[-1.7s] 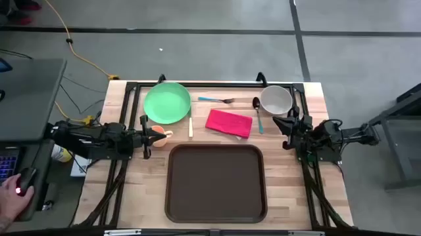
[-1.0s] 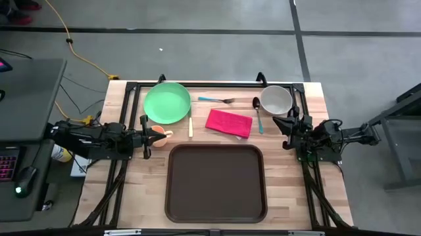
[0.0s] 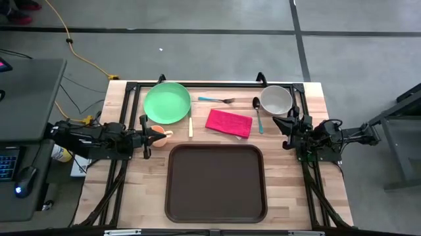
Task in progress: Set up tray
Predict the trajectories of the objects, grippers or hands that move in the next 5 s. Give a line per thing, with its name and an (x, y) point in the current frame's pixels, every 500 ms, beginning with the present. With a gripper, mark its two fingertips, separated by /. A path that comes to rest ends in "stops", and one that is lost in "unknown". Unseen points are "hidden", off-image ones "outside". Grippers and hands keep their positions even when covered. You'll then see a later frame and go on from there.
robot's left gripper: (166, 135)/(167, 137) (166, 133)/(167, 135) (165, 126)/(165, 127) (159, 116)/(159, 117) (140, 103)/(141, 105) (138, 100)/(139, 102) (139, 103)/(140, 105) (140, 106)/(141, 107) stops
robot's right gripper: (273, 118)/(273, 118) (273, 118)/(273, 118) (273, 118)/(273, 118) (278, 116)/(278, 116) (280, 104)/(280, 104) (225, 101)/(225, 100) (184, 122)/(184, 112) (170, 130)/(170, 120) (169, 133)/(168, 124) (168, 137)/(167, 127) (167, 138)/(167, 128)

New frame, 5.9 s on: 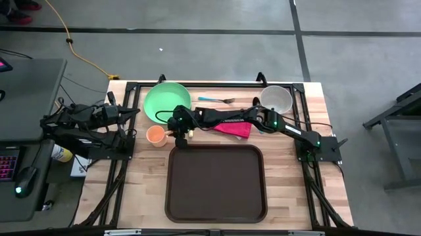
orange mug: (157, 136) (156, 135) (157, 129) (171, 117) (193, 117) (224, 135) (233, 141) (241, 147) (246, 149) stops
robot's right gripper: (167, 134)/(167, 131) (167, 132)/(167, 131) (165, 128)/(165, 126) (184, 114)/(184, 113) (207, 122)/(208, 121) (236, 143)/(237, 142) (250, 151)/(250, 150) (255, 153)/(255, 152) (256, 153)/(257, 152) (257, 153)/(258, 152) (259, 157)/(260, 156)

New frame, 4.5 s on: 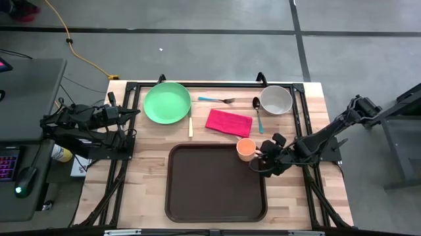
robot's left gripper: (141, 109)/(141, 111) (141, 110)/(141, 111) (141, 110)/(142, 111) (141, 109)/(141, 111) (147, 109)/(147, 111) (156, 114)/(158, 122) (155, 102)/(155, 112) (166, 105)/(163, 114) (175, 102)/(176, 112) (173, 116)/(177, 124) (172, 116)/(175, 125)
robot's right gripper: (257, 153)/(258, 152) (259, 157)/(260, 156) (258, 162)/(260, 157) (256, 149)/(258, 143) (254, 125)/(258, 118) (253, 132)/(256, 123) (253, 135)/(256, 126) stops

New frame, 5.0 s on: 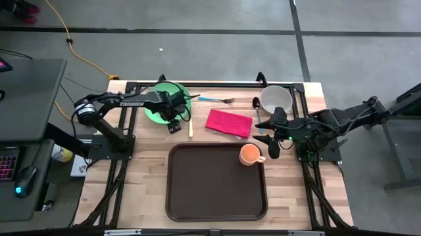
green plate: (167, 103) (167, 103) (167, 101) (175, 98) (191, 104) (206, 147) (225, 178) (228, 183) (231, 187) (233, 187) (235, 187)
robot's left gripper: (172, 116)/(175, 125) (172, 118)/(174, 126) (172, 122)/(172, 122) (169, 113)/(169, 114) (175, 125)/(175, 125) (181, 157)/(181, 158) (198, 184)/(198, 184) (199, 195)/(199, 195) (209, 193)/(209, 193) (210, 193)/(209, 193) (217, 194)/(209, 197)
robot's right gripper: (253, 136)/(255, 127) (252, 136)/(254, 127) (252, 136)/(254, 127) (252, 135)/(255, 126) (253, 133)/(256, 124) (260, 115)/(266, 108) (270, 104)/(276, 98) (269, 108)/(274, 102) stops

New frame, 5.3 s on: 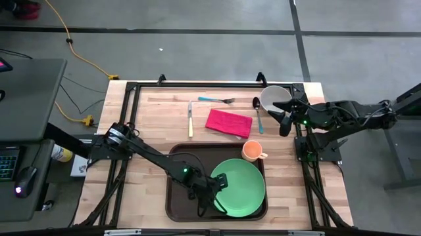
white bowl: (276, 100) (276, 100) (276, 100) (276, 100) (276, 100) (276, 100) (276, 100) (276, 100) (279, 101) (279, 96) (273, 91)
robot's left gripper: (222, 190)/(214, 193) (236, 144)/(231, 150) (215, 93)/(213, 99) (200, 77)/(199, 83) (187, 71)/(185, 75) stops
robot's right gripper: (268, 111)/(272, 104) (269, 99)/(275, 93) (284, 70)/(293, 63) (274, 63)/(282, 60) (265, 90)/(273, 87) (258, 106)/(265, 103) (259, 110)/(266, 107) (260, 110)/(266, 107) (263, 110)/(265, 109) (266, 109)/(266, 109) (261, 96)/(261, 96)

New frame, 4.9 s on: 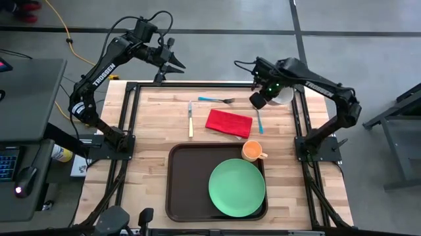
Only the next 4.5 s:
white bowl: (278, 90) (255, 103) (246, 144) (244, 170) (242, 186) (248, 193) (246, 195) stops
robot's left gripper: (185, 68)/(184, 73) (186, 64)/(185, 69) (186, 62)/(186, 66) (186, 58)/(186, 63) (186, 58)/(186, 63) (186, 58)/(186, 63) (186, 58)/(186, 63) (186, 59)/(186, 63) (186, 59)/(186, 64) (182, 65)/(182, 70)
robot's right gripper: (264, 97)/(264, 97) (252, 118)/(252, 118) (249, 168)/(249, 168) (240, 190)/(240, 190) (232, 202)/(232, 202) (234, 207)/(234, 207) (231, 212)/(234, 209) (226, 203)/(231, 196) (232, 140)/(237, 134) (248, 110)/(253, 104)

